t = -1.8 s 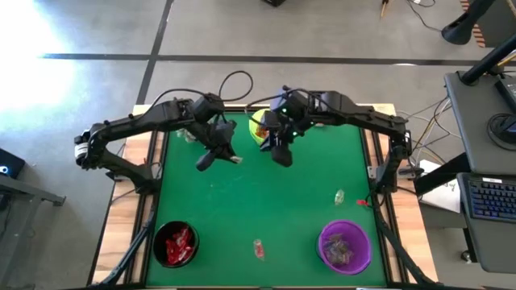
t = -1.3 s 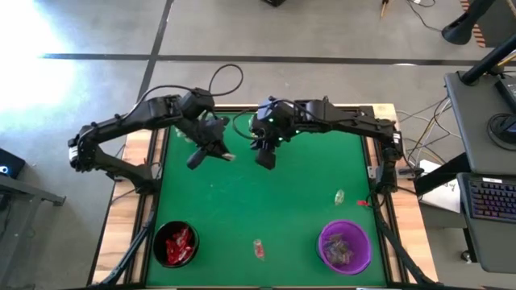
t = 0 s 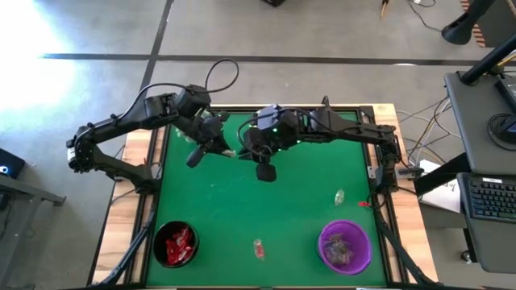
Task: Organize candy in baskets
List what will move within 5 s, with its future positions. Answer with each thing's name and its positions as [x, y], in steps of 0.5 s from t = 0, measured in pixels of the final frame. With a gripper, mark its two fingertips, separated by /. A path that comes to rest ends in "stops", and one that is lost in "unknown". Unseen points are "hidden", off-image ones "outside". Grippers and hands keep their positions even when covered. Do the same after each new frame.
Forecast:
clear-wrapped brown candy: [229, 153] [230, 150] [231, 147] [233, 145] [234, 141] [242, 144] [260, 156] [278, 168] [294, 214] [305, 236] hidden
robot's left gripper: [232, 155]/[232, 155] [234, 154]/[234, 154] [238, 151]/[238, 151] [239, 149]/[239, 149] [239, 142]/[238, 144] [236, 138]/[234, 146] [234, 131]/[232, 139] [231, 134]/[228, 143] stops
robot's right gripper: [240, 157]/[240, 155] [238, 153]/[238, 150] [237, 154]/[237, 151] [237, 147]/[237, 147] [238, 145]/[238, 145] [241, 135]/[241, 135] [250, 140]/[250, 140] [282, 167]/[282, 167] [295, 212]/[295, 212] [322, 249]/[323, 249] [340, 255]/[340, 255]

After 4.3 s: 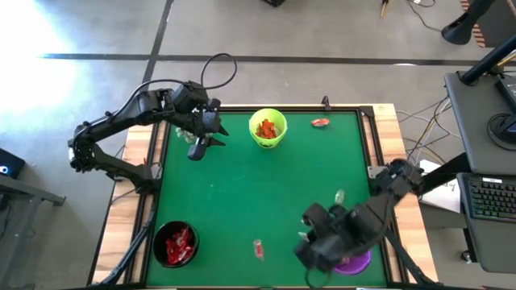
clear-wrapped brown candy: [305, 236] hidden hidden hidden hidden hidden hidden hidden [335, 247] stops
robot's left gripper: [228, 136]/[226, 145] [228, 137]/[226, 145] [227, 137]/[225, 145] [227, 140]/[225, 148] [227, 140]/[224, 148] [227, 140]/[224, 148] [224, 141]/[221, 149] [219, 136]/[217, 144] [212, 134]/[211, 142] [206, 132]/[205, 141] [208, 132]/[206, 141]
robot's right gripper: [310, 237]/[310, 237] [335, 257]/[335, 257] [349, 253]/[350, 253] [347, 251]/[354, 249] [336, 244]/[344, 243] [313, 225]/[320, 224] [305, 177]/[312, 174] [310, 151]/[316, 148] [328, 162]/[334, 159] [331, 181]/[338, 181] [336, 193]/[343, 193]

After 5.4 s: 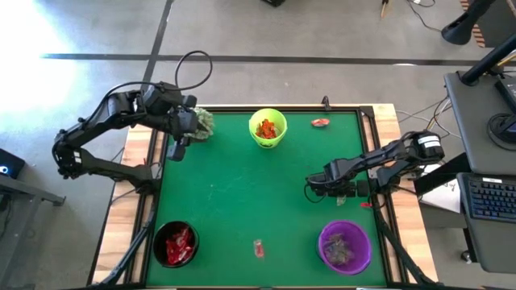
clear-wrapped pale candy: [341, 197] [339, 195] [333, 192] [322, 202] [337, 243] hidden hidden hidden [333, 244] stops
robot's left gripper: [208, 132]/[206, 141] [207, 132]/[206, 141] [205, 131]/[204, 140] [205, 132]/[204, 140] [205, 132]/[204, 140] [205, 131]/[204, 140] [206, 124]/[208, 132] [211, 127]/[213, 135] [215, 130]/[218, 137] [247, 148]/[248, 152] [253, 156]/[253, 161]
robot's right gripper: [339, 196]/[346, 196] [341, 195]/[341, 195] [335, 186]/[335, 186] [317, 192]/[317, 192] [336, 226]/[336, 226] [346, 243]/[346, 243] [340, 248]/[340, 247] [344, 247]/[346, 242] [345, 230]/[348, 224] [338, 205]/[341, 200] [338, 205]/[341, 199]

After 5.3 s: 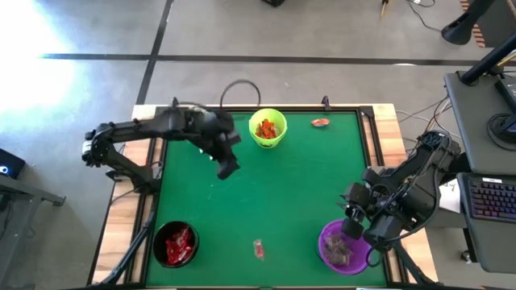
robot's left gripper: [239, 161]/[241, 168] [241, 183]/[245, 190] [242, 210]/[247, 216] [249, 226]/[257, 229] [255, 245]/[263, 247] [255, 245]/[263, 248] [261, 251]/[263, 251] [257, 245]/[257, 245] [261, 239]/[261, 239] [262, 242]/[263, 243] [261, 241]/[263, 249]
robot's right gripper: [337, 203]/[339, 197] [330, 190]/[333, 185] [330, 189]/[334, 182] [337, 182]/[339, 174] [339, 180]/[341, 172] [339, 180]/[341, 172] [339, 181]/[341, 173] [339, 181]/[341, 173] [341, 185]/[342, 177] stops

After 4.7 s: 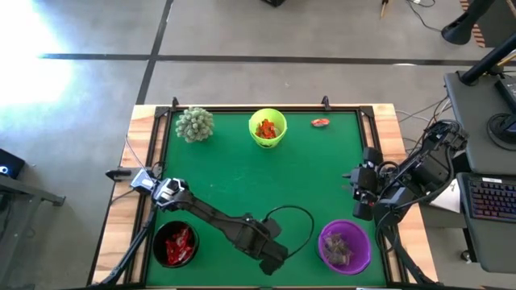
robot's left gripper: [260, 242]/[263, 247] [265, 245]/[266, 253] [265, 244]/[265, 252] [263, 240]/[264, 247] [261, 249]/[261, 250] [263, 236]/[263, 236] [264, 211]/[264, 211] [282, 201]/[282, 201] [286, 200]/[286, 200] stops
robot's right gripper: [341, 186]/[342, 178] [340, 186]/[342, 178] [340, 186]/[342, 179] [340, 186]/[342, 179] [340, 186]/[342, 179] [340, 198]/[342, 191] [336, 207]/[338, 198] [302, 218]/[303, 208] [289, 213]/[292, 203] [286, 206]/[289, 198] [288, 199]/[288, 198]

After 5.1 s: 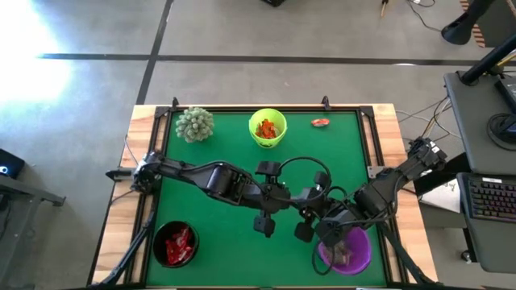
clear-wrapped red candy: [293, 200] [307, 217] [329, 231] [345, 243] [338, 244] [335, 242] stops
robot's left gripper: [287, 196]/[287, 197] [276, 190]/[275, 196] [264, 188]/[264, 194] [265, 188]/[264, 194] [266, 182]/[265, 187] [280, 147]/[280, 152] [281, 114]/[282, 121] [278, 111]/[279, 119] [275, 110]/[276, 118] [271, 113]/[272, 121] [268, 111]/[269, 119]
robot's right gripper: [288, 200]/[289, 200] [309, 217]/[309, 216] [343, 245]/[343, 245] [352, 243]/[353, 242] [348, 245]/[351, 238] [335, 206]/[339, 200] [330, 167]/[335, 162] [339, 117]/[345, 112] [322, 96]/[326, 91] [317, 96]/[319, 91] [322, 104]/[323, 100]

